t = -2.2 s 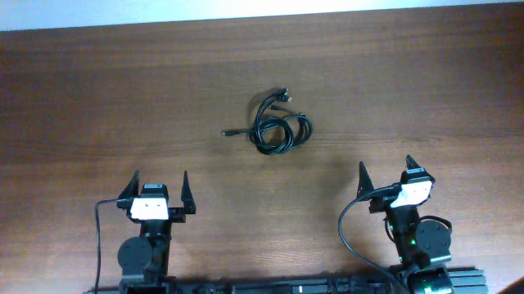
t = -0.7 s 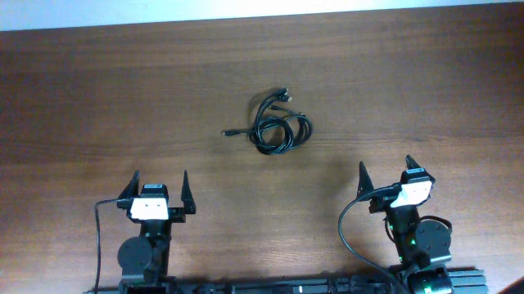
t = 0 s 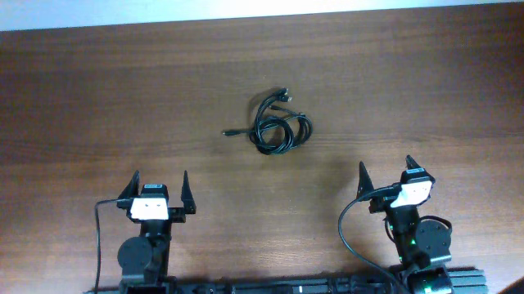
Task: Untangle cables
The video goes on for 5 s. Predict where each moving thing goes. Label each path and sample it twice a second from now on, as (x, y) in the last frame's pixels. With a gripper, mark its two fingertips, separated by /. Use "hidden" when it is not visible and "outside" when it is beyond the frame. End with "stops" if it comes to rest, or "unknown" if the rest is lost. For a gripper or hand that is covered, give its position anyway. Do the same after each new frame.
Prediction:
robot's left gripper: (140, 173)/(185, 172) (140, 173)/(185, 172) (139, 167)/(184, 168) (146, 162)/(188, 163) (163, 153)/(202, 157) (186, 110)/(225, 119) (209, 114)/(246, 125) (210, 107)/(247, 118) (216, 103)/(251, 115) (227, 112)/(260, 125) (236, 118)/(268, 132)

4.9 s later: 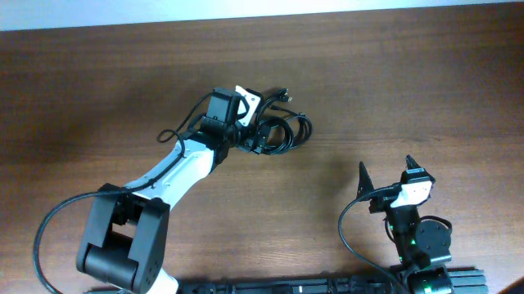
black cable bundle: (278, 126) (278, 126) (278, 126) (278, 126) (278, 126) (278, 126) (280, 128) (285, 133) (287, 143) stops
robot's left gripper: (236, 118)/(268, 132) (238, 120)/(269, 134) (243, 125)/(273, 138) (250, 113)/(277, 124) (249, 121)/(273, 130) (257, 140)/(279, 143) (249, 121)/(275, 122) (269, 123)/(269, 123) (275, 133)/(275, 133) (278, 134)/(278, 134) (274, 138)/(274, 138)
robot's right gripper: (363, 163)/(405, 157) (363, 163)/(405, 157) (364, 165)/(404, 164) (355, 137)/(397, 137) (338, 114)/(373, 114) (318, 123)/(343, 127) (317, 123)/(342, 127) (317, 123)/(342, 128) (316, 141)/(340, 146) (302, 159)/(319, 161) (296, 153)/(304, 154)

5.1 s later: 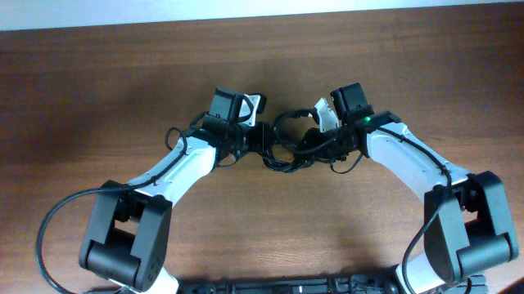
black cable bundle: (286, 147) (284, 148) (285, 148) (286, 147) (290, 148) (296, 149) stops
robot's left gripper: (274, 137)/(275, 137) (277, 136)/(277, 136) (267, 144)/(281, 142) (248, 135)/(267, 144) (251, 142)/(269, 157) (262, 147)/(274, 170) (268, 139)/(282, 163) (263, 155)/(287, 145) (274, 165)/(286, 151) (277, 161)/(281, 156) (275, 156)/(275, 156)
robot's right gripper: (295, 154)/(302, 155) (297, 154)/(298, 154) (296, 150)/(296, 150) (298, 148)/(298, 148) (303, 151)/(304, 152) (307, 151)/(308, 151) (307, 151)/(308, 151) (307, 151)/(308, 151) (308, 152)/(309, 152) stops

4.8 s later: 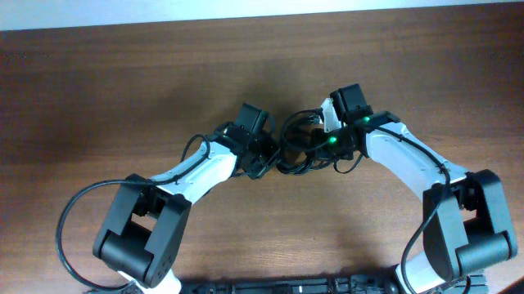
black cable bundle: (298, 151) (295, 153) (292, 154) (289, 156) (292, 156) (294, 155) (291, 153) (284, 150) (287, 151) (289, 153) (292, 155)
robot's left gripper: (279, 159)/(279, 159) (241, 126)/(241, 126) (206, 144)/(218, 127) (247, 160)/(262, 150) (268, 153)/(277, 146) (278, 157)/(278, 157) (264, 138)/(265, 138) (227, 129)/(227, 129) (218, 160)/(241, 136) (258, 170)/(275, 160) (238, 148)/(261, 136)
robot's right gripper: (309, 153)/(309, 153) (312, 156)/(313, 156) (315, 158)/(315, 158) (315, 158)/(316, 158) (316, 157)/(316, 158) (317, 158)/(317, 158) (324, 162)/(325, 162) stops

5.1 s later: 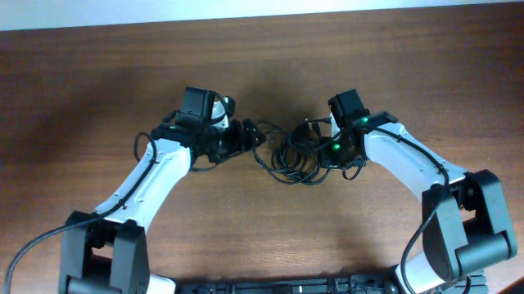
black cable bundle: (292, 155) (292, 155) (282, 146) (274, 164) (277, 165) (282, 165) (283, 165) (282, 152) (280, 131) (279, 135) (281, 140)
robot's left gripper: (241, 149)/(265, 138) (265, 159)/(271, 156) (213, 123)/(213, 123) (199, 135)/(212, 119) (242, 136)/(267, 134) (253, 134)/(278, 132) (269, 147)/(289, 147) (287, 142)/(287, 142) (269, 109)/(269, 109) (267, 112)/(267, 112) (269, 114)/(269, 114)
robot's right gripper: (328, 162)/(328, 162) (328, 162)/(328, 162) (329, 162)/(329, 163) (331, 163)/(331, 163) (315, 158)/(334, 159) (316, 132)/(339, 133) (358, 127)/(382, 135) (364, 129)/(388, 138) (330, 129)/(352, 133) (309, 122)/(331, 122) (303, 122)/(307, 122)

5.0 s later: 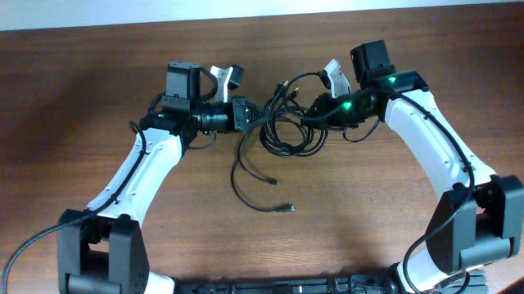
black cable bundle: (281, 140) (280, 140) (279, 141) (273, 140) (274, 144) (276, 147) (281, 147) (300, 147) (275, 138) (264, 139) (255, 135)
robot's left gripper: (269, 114)/(269, 114) (266, 112)/(266, 112) (256, 119)/(268, 113) (246, 146)/(261, 139) (260, 149)/(260, 149) (240, 141)/(240, 141) (224, 101)/(224, 100) (218, 127)/(235, 112) (244, 143)/(269, 135) (203, 145)/(235, 138) (149, 136)/(178, 118)
robot's right gripper: (303, 122)/(307, 122) (302, 124)/(307, 125) (300, 128)/(301, 128) (291, 120)/(291, 120) (288, 123)/(288, 123) (303, 137)/(303, 137) (304, 131)/(305, 131) (321, 129)/(321, 129) (273, 118)/(273, 118) (276, 115)/(277, 115) (298, 113)/(299, 113)

